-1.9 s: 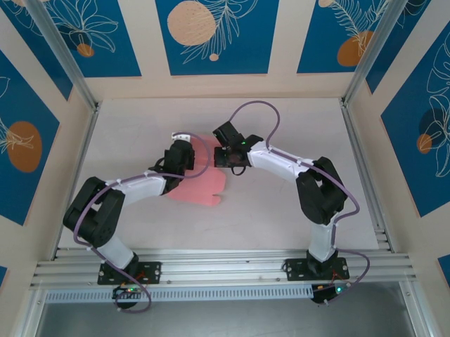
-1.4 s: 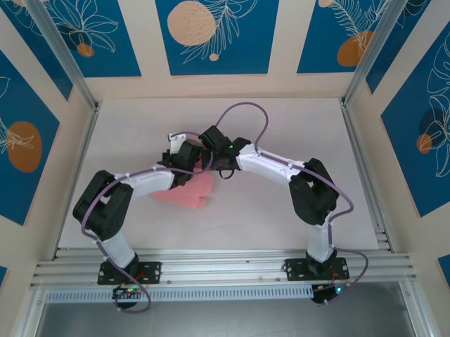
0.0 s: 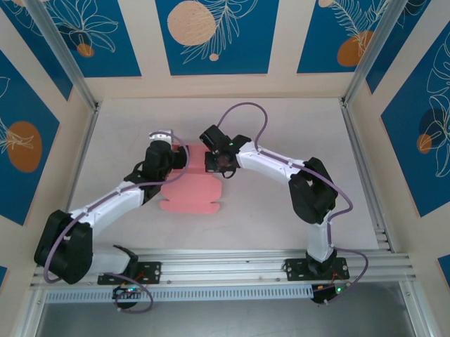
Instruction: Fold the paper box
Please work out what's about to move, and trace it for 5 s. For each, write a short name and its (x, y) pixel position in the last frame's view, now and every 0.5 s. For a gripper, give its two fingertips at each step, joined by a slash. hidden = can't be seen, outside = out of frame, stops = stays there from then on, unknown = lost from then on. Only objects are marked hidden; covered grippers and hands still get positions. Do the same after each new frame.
pink paper box: (191, 179) (192, 179) (194, 178) (193, 178) (192, 178) (197, 183) (204, 186) (214, 190) (218, 188) (216, 180) (214, 172)
robot's left gripper: (164, 147)/(182, 147) (165, 157)/(181, 157) (168, 163)/(178, 164) (169, 163)/(171, 164) (169, 162)/(170, 162) (168, 168)/(180, 165) (153, 156)/(172, 154) (175, 156)/(191, 160) (188, 158)/(199, 162) (192, 158)/(199, 161) (198, 162)/(205, 165)
robot's right gripper: (214, 166)/(215, 166) (216, 165)/(217, 165) (216, 165)/(217, 165) (213, 165)/(214, 165) (212, 163)/(213, 163) (218, 167)/(219, 167) (219, 167)/(220, 167) (226, 174)/(227, 174) (229, 171)/(232, 170) (229, 168)/(233, 166) (225, 165)/(232, 161)

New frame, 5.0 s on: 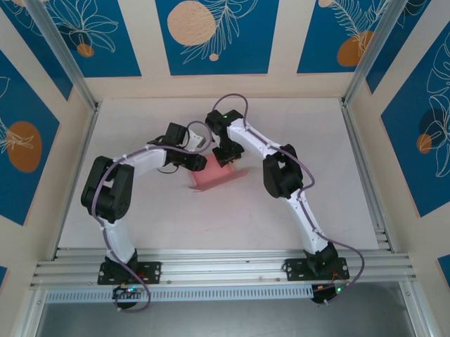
pink paper box: (214, 172) (217, 171) (220, 169) (217, 176) (214, 182) (213, 183) (213, 183) (212, 183) (210, 181) (213, 174) (214, 170)
robot's left gripper: (198, 161)/(205, 164) (199, 162)/(202, 164) (197, 160)/(204, 162) (155, 152)/(170, 149) (151, 160)/(167, 156) (159, 163)/(173, 159) (171, 170)/(183, 167) (178, 174)/(190, 171) (176, 173)/(190, 169) (173, 159)/(187, 157) (170, 169)/(181, 165)
robot's right gripper: (225, 165)/(232, 161) (228, 158)/(228, 157) (227, 157)/(228, 156) (221, 159)/(222, 158) (204, 168)/(211, 156) (194, 153)/(205, 140) (222, 158)/(249, 149) (223, 190)/(246, 192) (227, 179)/(237, 180) (222, 158)/(226, 157) (207, 141)/(221, 131)

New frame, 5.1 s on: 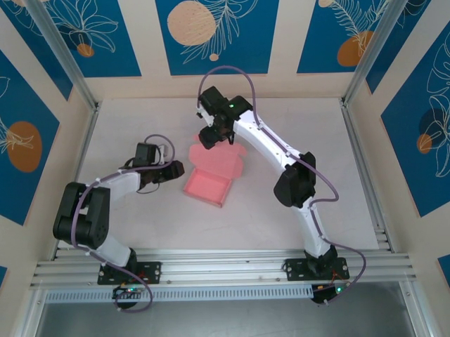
pink paper box: (214, 169) (214, 169) (214, 169) (214, 168) (214, 168) (215, 168) (220, 162) (224, 154) (222, 148) (219, 146) (217, 144)
robot's left gripper: (172, 173)/(182, 169) (173, 167)/(183, 165) (184, 138)/(194, 143) (192, 146)/(198, 151) (193, 148)/(198, 152) (196, 153)/(198, 154) (206, 149)/(206, 149) (207, 145)/(207, 145) (204, 141)/(204, 141) (201, 140)/(201, 140) (199, 136)/(199, 136)
robot's right gripper: (208, 142)/(223, 132) (237, 155)/(261, 149) (238, 162)/(262, 160) (235, 162)/(252, 161) (234, 165)/(247, 164) (236, 165)/(242, 165) (243, 153)/(247, 152) (241, 148)/(249, 146) (239, 139)/(247, 137) (241, 137)/(244, 136) (237, 131)/(238, 131)

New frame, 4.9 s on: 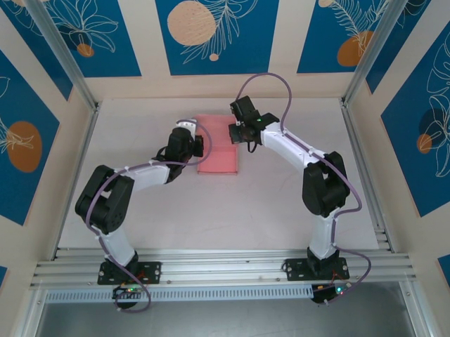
pink paper box: (217, 144) (218, 142) (214, 143) (214, 152) (214, 162) stops
robot's left gripper: (199, 137)/(199, 137) (200, 136)/(200, 136) (199, 140)/(199, 140) (198, 147)/(202, 147) (199, 158)/(206, 159) (200, 158)/(206, 159) (201, 158)/(206, 158) (194, 167)/(203, 166) (178, 177)/(198, 176) (160, 163)/(182, 160) (188, 153)/(206, 155)
robot's right gripper: (238, 133)/(239, 133) (235, 129)/(236, 129) (233, 138)/(235, 138) (234, 147)/(235, 147) (237, 157)/(239, 157) (238, 159)/(239, 159) (237, 159)/(238, 159) (236, 161)/(237, 161) (235, 162)/(236, 162) (233, 165)/(236, 165) (231, 169)/(242, 166)

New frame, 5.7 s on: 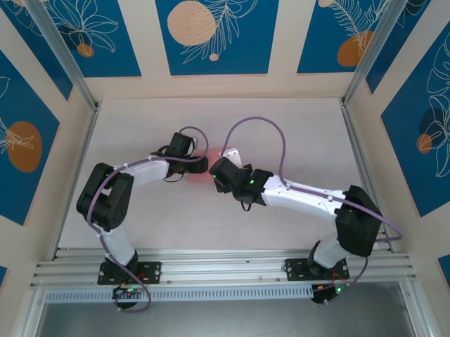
pink paper box: (213, 165) (214, 165) (214, 165) (214, 165) (214, 164) (213, 163) (211, 161) (210, 159) (212, 160) (215, 161) (221, 172)
robot's left gripper: (190, 164)/(204, 164) (188, 163)/(205, 163) (184, 164)/(195, 162) (188, 164)/(193, 162) (190, 163)/(194, 161) (191, 158)/(192, 158) (190, 158)/(190, 158) (189, 158)/(191, 157) (183, 154)/(194, 147) (177, 160)/(194, 167) (209, 172)/(216, 198)
robot's right gripper: (223, 176)/(242, 170) (228, 160)/(244, 159) (227, 158)/(243, 160) (228, 153)/(243, 157) (223, 157)/(234, 164) (221, 155)/(231, 164) (221, 156)/(230, 164) (218, 159)/(225, 164) (219, 159)/(224, 163) (224, 160)/(228, 166) (228, 169)/(233, 177)

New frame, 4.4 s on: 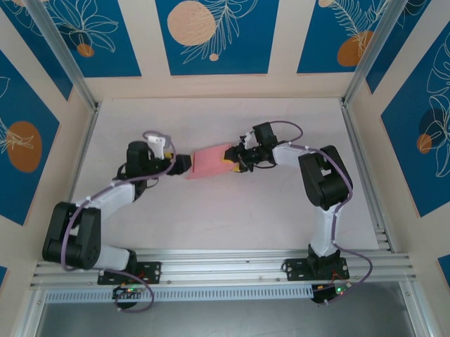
pink paper box: (213, 161) (220, 171) (225, 179) (226, 177) (223, 179) (222, 180) (220, 180) stops
robot's left gripper: (176, 155)/(192, 157) (205, 170)/(215, 195) (211, 174)/(213, 189) (214, 173)/(216, 185) (210, 178)/(211, 189) (209, 175)/(212, 191) (209, 174)/(212, 191) (205, 170)/(209, 188) (198, 173)/(203, 189) stops
robot's right gripper: (222, 160)/(227, 165) (228, 168)/(232, 175) (229, 174)/(236, 185) (237, 169)/(246, 184) (254, 163)/(266, 176) (242, 172)/(258, 180) (238, 175)/(256, 180) (240, 176)/(257, 182) (235, 174)/(252, 180) (234, 171)/(250, 177) (235, 169)/(251, 173)

